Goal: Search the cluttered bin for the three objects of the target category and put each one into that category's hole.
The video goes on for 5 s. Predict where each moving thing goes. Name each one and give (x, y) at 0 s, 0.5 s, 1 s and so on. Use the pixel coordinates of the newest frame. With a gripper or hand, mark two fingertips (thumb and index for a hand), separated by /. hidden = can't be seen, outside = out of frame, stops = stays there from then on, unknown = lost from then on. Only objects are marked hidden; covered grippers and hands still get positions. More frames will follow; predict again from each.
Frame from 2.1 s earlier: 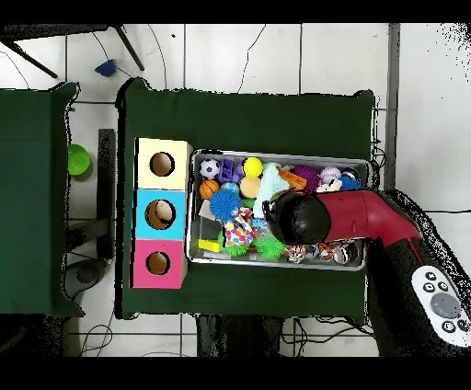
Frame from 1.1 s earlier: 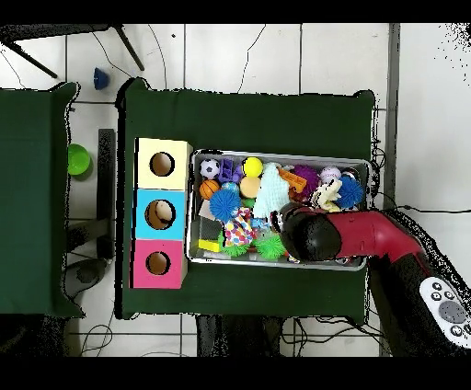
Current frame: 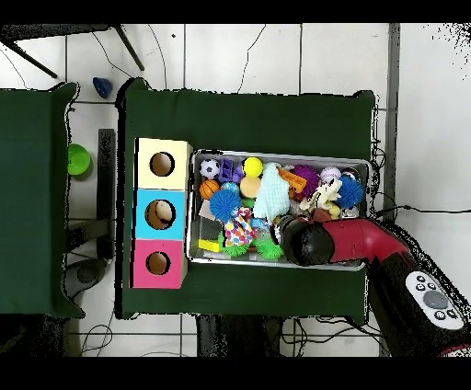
green spiky ball: (270, 247) (270, 247) (270, 247) (270, 247) (270, 247) (270, 247) (270, 247) (270, 247) (271, 246) (277, 239) (289, 224)
small tan plush toy: hidden hidden hidden hidden hidden hidden hidden hidden hidden (287, 219) (298, 209)
dark blue cup: (102, 88) (101, 85) (101, 80) (102, 74) (103, 72) (103, 71) (102, 73) (101, 77) (101, 80) stops
gripper: (278, 226)/(291, 221) (278, 225)/(291, 220) (277, 221)/(289, 216) (277, 220)/(289, 214) (277, 225)/(290, 220) (281, 233)/(293, 228) (279, 234)/(290, 230) (284, 233)/(284, 233) (284, 231)/(285, 231) (292, 221)/(293, 220) (305, 210)/(305, 210)

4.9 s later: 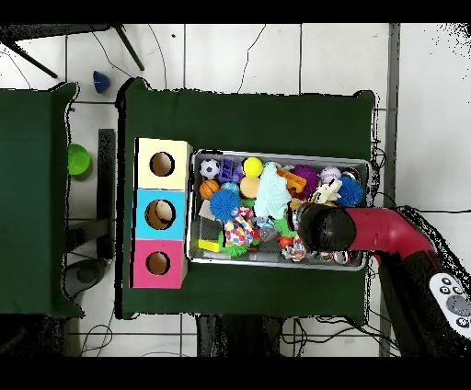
green spiky ball: (288, 225) (288, 224) (271, 228) (248, 232) (232, 230) (224, 223) (226, 222) (232, 224) (234, 224) stops
small tan plush toy: (297, 210) (294, 208) (273, 213) (249, 220) (230, 220) (224, 217) (227, 216) (233, 216) (236, 216) (238, 216) (240, 214)
light blue knitted cloth: (272, 190) (271, 189) (265, 189) (261, 191) (261, 194) (260, 194) (260, 193) (261, 192) stops
gripper: (303, 212)/(303, 212) (302, 209)/(303, 209) (280, 216)/(280, 216) (256, 222)/(256, 222) (238, 222)/(238, 222) (232, 218)/(232, 218) (234, 217)/(234, 217) (241, 217)/(241, 217) (243, 218)/(244, 218) (245, 218)/(245, 218) (247, 216)/(248, 216)

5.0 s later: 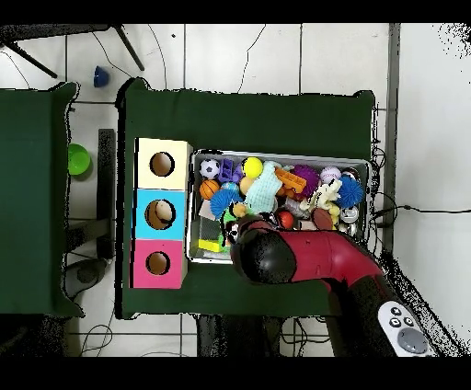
green spiky ball: (235, 221) (239, 217) (233, 217) (222, 223) (210, 225) (201, 227) (196, 230) stops
small tan plush toy: (240, 214) (244, 209) (236, 210) (222, 217) (207, 221) (194, 224) (183, 227) (185, 229) (188, 226) (187, 225) (184, 228)
green bowl: (76, 160) (76, 160) (76, 160) (76, 160) (76, 160) (76, 160) (76, 160) (76, 160) (68, 136) (67, 110) (68, 108)
human hand on the right: outside outside outside outside outside outside (90, 75)/(102, 86) (141, 94)/(153, 102) (172, 93)/(188, 92) (99, 96)/(118, 96) (77, 88)/(96, 91)
human hand on the left: outside outside outside outside outside outside outside (69, 134)/(63, 143) (63, 123)/(57, 132) (63, 99)/(57, 107) (65, 94)/(59, 104)
gripper: (247, 216)/(248, 216) (251, 211)/(251, 211) (244, 211)/(245, 211) (229, 220)/(229, 220) (214, 223)/(214, 223) (201, 225)/(201, 225) (191, 229)/(191, 229) (195, 229)/(195, 229) (195, 228)/(196, 228) (195, 227)/(195, 227) (191, 229)/(192, 229)

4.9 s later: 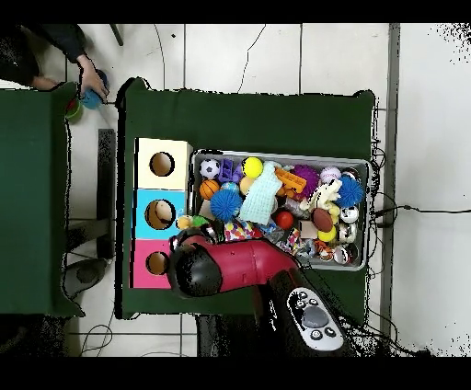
green spiky ball: (197, 230) (198, 233) (198, 238) (197, 239) (196, 240) (195, 240) (195, 243) (193, 246) (193, 247) (193, 249) hidden
small tan plush toy: (185, 227) (183, 231) (181, 236) (178, 239) (173, 241) (172, 242) (172, 245) (170, 247) (166, 248) (159, 250) hidden
dark blue cup: (96, 79) (96, 79) (96, 79) (96, 79) (96, 79) (67, 78) (46, 57) hidden hidden hidden hidden
green bowl: (68, 108) (67, 106) (67, 106) (67, 106) (67, 106) (66, 101) (48, 66) hidden hidden hidden hidden
human hand on the right: (82, 97)/(105, 102) (66, 65)/(76, 66) (56, 53)/(60, 58) (51, 47)/(67, 65) (78, 67)/(94, 74) (70, 74)/(82, 80) (50, 58)/(64, 67) outside outside outside outside
human hand on the left: (65, 96)/(59, 104) (67, 91)/(60, 101) (63, 88)/(54, 98) (58, 71)/(60, 80) (47, 81)/(47, 91) (47, 87)/(45, 97) (35, 68)/(33, 77) outside outside outside outside
gripper: (195, 227)/(195, 227) (191, 230)/(191, 230) (190, 237)/(190, 237) (188, 241)/(189, 241) (183, 242)/(184, 242) (181, 244)/(181, 244) (181, 245)/(181, 245) (180, 250)/(180, 250) (176, 251)/(176, 251) (169, 252)/(169, 252) (161, 262)/(161, 262)

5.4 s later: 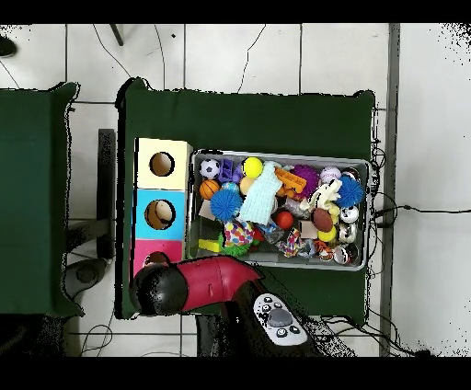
green spiky ball: hidden hidden hidden hidden (131, 301) hidden hidden (222, 226) (222, 226) (221, 226) (216, 226)
small tan plush toy: hidden hidden hidden hidden hidden hidden hidden hidden (232, 199) (229, 197) (217, 193)
gripper: (160, 276)/(160, 275) (159, 278)/(160, 278) (158, 281)/(158, 280) (159, 299)/(159, 298) (155, 307)/(156, 307) (168, 297)/(169, 297) (204, 262)/(204, 262) (229, 227)/(230, 227) (238, 210)/(239, 210) (235, 201)/(236, 201) (221, 199)/(221, 199)

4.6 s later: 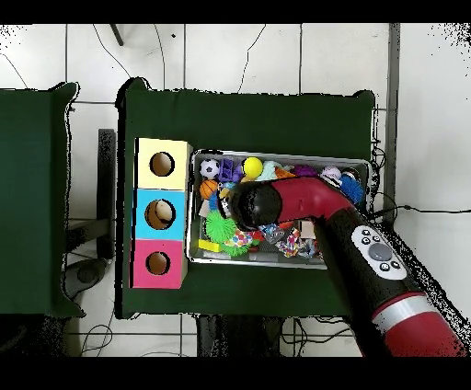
green spiky ball: (220, 226) (214, 227) (207, 225) (208, 226) (209, 227) (208, 228) (207, 233) (206, 239) (204, 243) stops
small tan plush toy: (227, 196) (212, 192) (208, 197) (214, 201) (211, 205) (198, 223) (194, 241) (194, 253) (191, 262) (189, 269) (186, 270)
gripper: (233, 201)/(233, 200) (217, 199)/(218, 198) (215, 202)/(215, 202) (222, 205)/(223, 205) (220, 206)/(221, 206) (203, 225)/(204, 225) (200, 244)/(200, 244) (202, 256)/(202, 256) (198, 266)/(199, 266) (192, 275)/(192, 275) (186, 276)/(187, 276)

